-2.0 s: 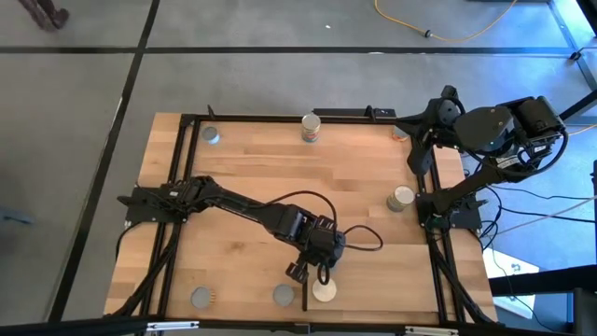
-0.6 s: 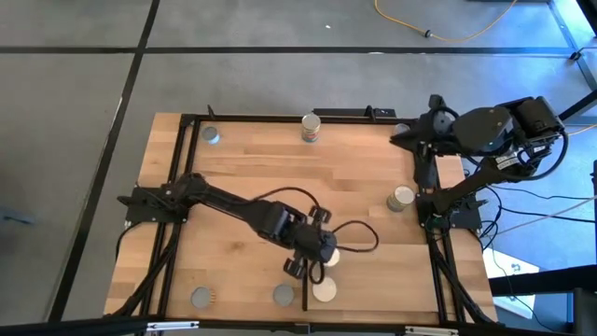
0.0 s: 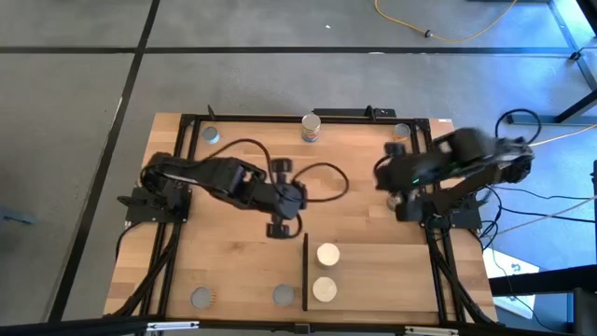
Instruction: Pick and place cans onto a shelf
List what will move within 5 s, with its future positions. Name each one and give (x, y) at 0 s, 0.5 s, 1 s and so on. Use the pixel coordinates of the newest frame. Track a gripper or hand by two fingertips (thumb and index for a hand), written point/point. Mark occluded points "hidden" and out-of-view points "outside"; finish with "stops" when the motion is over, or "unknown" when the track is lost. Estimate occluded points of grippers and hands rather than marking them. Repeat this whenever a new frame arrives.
robot's left gripper: (299, 198)/(299, 199) (272, 173)/(272, 173) (272, 173)/(272, 173) (271, 176)/(271, 176) (271, 177)/(271, 177) (271, 178)/(271, 178) (271, 180)/(271, 180) stops
robot's right gripper: (377, 191)/(377, 191) (365, 238)/(365, 238) (362, 261)/(362, 261) (347, 262)/(347, 262) (336, 264)/(336, 264) (340, 269)/(340, 269) (351, 286)/(351, 285) (343, 296)/(342, 296) (340, 296)/(339, 296) (335, 296)/(335, 296) (332, 296)/(332, 295)

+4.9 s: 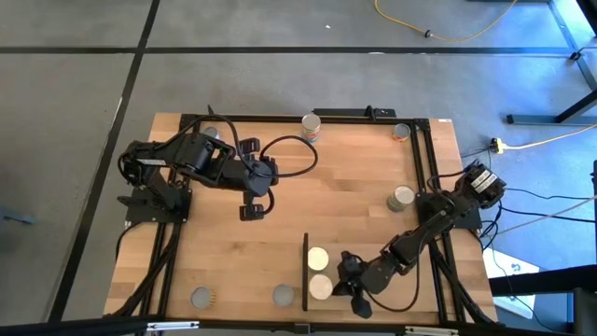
hand on the left: outside outside outside outside outside (250, 301)/(255, 287) (258, 287)/(265, 274) (254, 294)/(262, 282) (238, 302)/(246, 290) (223, 307)/(231, 295) (215, 304)/(223, 292)
robot's left gripper: (271, 183)/(271, 183) (271, 183)/(271, 183) (272, 173)/(272, 175) (294, 131)/(294, 135) (306, 121)/(304, 125) (301, 116)/(300, 119) (301, 123)/(299, 125) (300, 119)/(298, 121) (295, 114)/(295, 115) (291, 111)/(291, 111) (286, 111)/(286, 111)
robot's right gripper: (331, 294)/(331, 294) (338, 288)/(338, 288) (369, 225)/(369, 225) (395, 181)/(395, 181) (400, 155)/(400, 155) (400, 144)/(400, 143) (402, 139)/(402, 139) (395, 140)/(395, 140) (352, 122)/(352, 122) (329, 120)/(329, 119) (326, 131)/(325, 126)

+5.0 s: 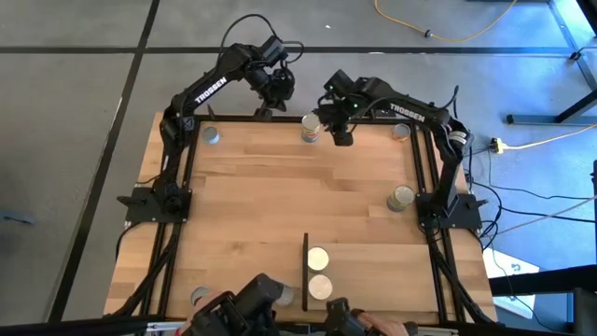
tall can with colorful label: (311, 128) (311, 128) (311, 128) (311, 128) (310, 128) (310, 127) (315, 128) (315, 127) (315, 121) (329, 113) (353, 119)
hand on the left: (215, 304)/(223, 292) (204, 308)/(210, 296) (204, 308)/(210, 296) (204, 308)/(210, 296) (204, 308)/(210, 296) (204, 308)/(210, 296) (204, 308)/(210, 296) (204, 308)/(210, 296) (199, 310)/(203, 298) outside outside
hand on the right: (368, 329)/(359, 315) (357, 324)/(348, 311) (353, 319)/(343, 306) (351, 316)/(341, 303) (350, 316)/(341, 303) (350, 317)/(340, 304) (354, 322)/(345, 310) (357, 330)/(347, 320) outside outside outside
robot's left gripper: (286, 111)/(286, 111) (283, 108)/(283, 108) (283, 108)/(283, 108) (282, 109)/(282, 109) (282, 109)/(282, 109) (282, 109)/(282, 109) (282, 109)/(282, 109) (282, 109)/(282, 109) (277, 114)/(277, 114) (273, 116)/(273, 116) (279, 122)/(279, 122)
robot's right gripper: (326, 131)/(325, 126) (319, 133)/(318, 128) (317, 132)/(316, 128) (315, 132)/(314, 127) (314, 132)/(313, 128) (313, 130)/(313, 129) (314, 130)/(314, 130) (317, 130)/(317, 130) (318, 123)/(318, 123) (330, 115)/(330, 115) (358, 119)/(358, 119)

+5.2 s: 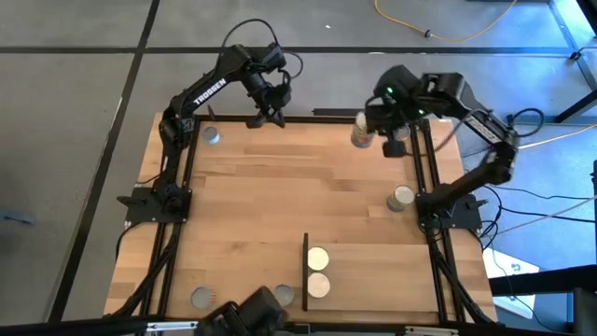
tall can with colorful label: (364, 130) (372, 169) (368, 202) (357, 230) (348, 258) (347, 277) (348, 282) stops
robot's left gripper: (285, 128)/(285, 128) (302, 143)/(302, 143) (316, 163)/(316, 163) (310, 180)/(310, 180) (294, 184)/(294, 184) (291, 185)/(291, 185) (291, 191)/(290, 191) stops
robot's right gripper: (367, 133)/(367, 133) (379, 171)/(379, 171) (378, 207)/(378, 207) (366, 235)/(366, 235) (352, 263)/(352, 263) (352, 286)/(352, 286) (352, 291)/(352, 291) (352, 297)/(351, 295) (352, 286)/(351, 283) (366, 248)/(367, 248) (359, 258)/(359, 258)

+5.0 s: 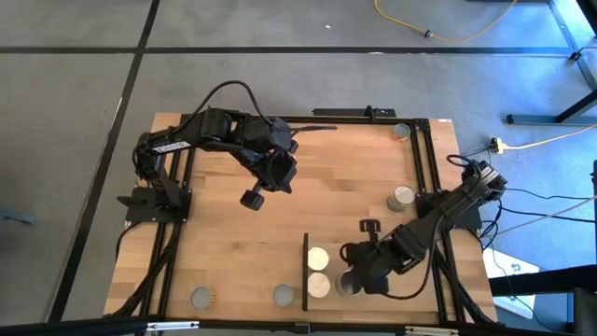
can with silver lid and olive label: (400, 199) (400, 199) (400, 199) (400, 199) (400, 199) (400, 199) hidden (400, 199) (400, 199) (399, 197) (391, 191)
robot's left gripper: (290, 193)/(290, 193) (290, 194)/(290, 194) (290, 194)/(290, 194) (290, 194)/(290, 194) (292, 191)/(292, 191) (296, 180)/(296, 180) (296, 173)/(296, 173) stops
robot's right gripper: (359, 258)/(359, 258) (354, 273)/(354, 273) (368, 238)/(368, 238) (387, 209)/(387, 209) (411, 197)/(411, 196) (413, 205)/(416, 202) (402, 199)/(407, 196) (396, 199)/(400, 197) (398, 201)/(402, 199) (396, 197)/(396, 197) (389, 193)/(389, 193)

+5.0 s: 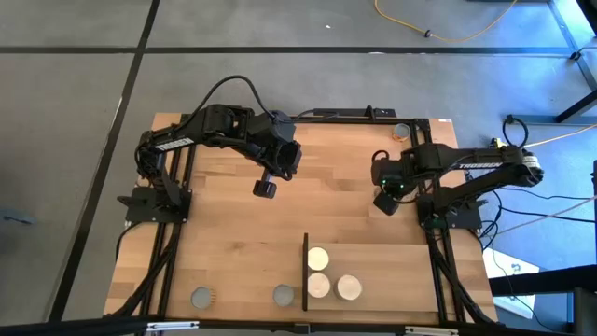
can with silver lid and olive label: (391, 191) (364, 207) (353, 239) (347, 255) (345, 256) (344, 258) (343, 258) (343, 258) (343, 259) stops
robot's right gripper: (389, 193)/(389, 193) (369, 210)/(369, 210) (358, 249)/(358, 249) (351, 265)/(351, 265) (349, 268)/(349, 268) (347, 269)/(347, 269) (348, 269)/(348, 269) (347, 270)/(347, 270) (347, 271)/(347, 269) (351, 276)/(350, 274) (347, 261)/(347, 259)

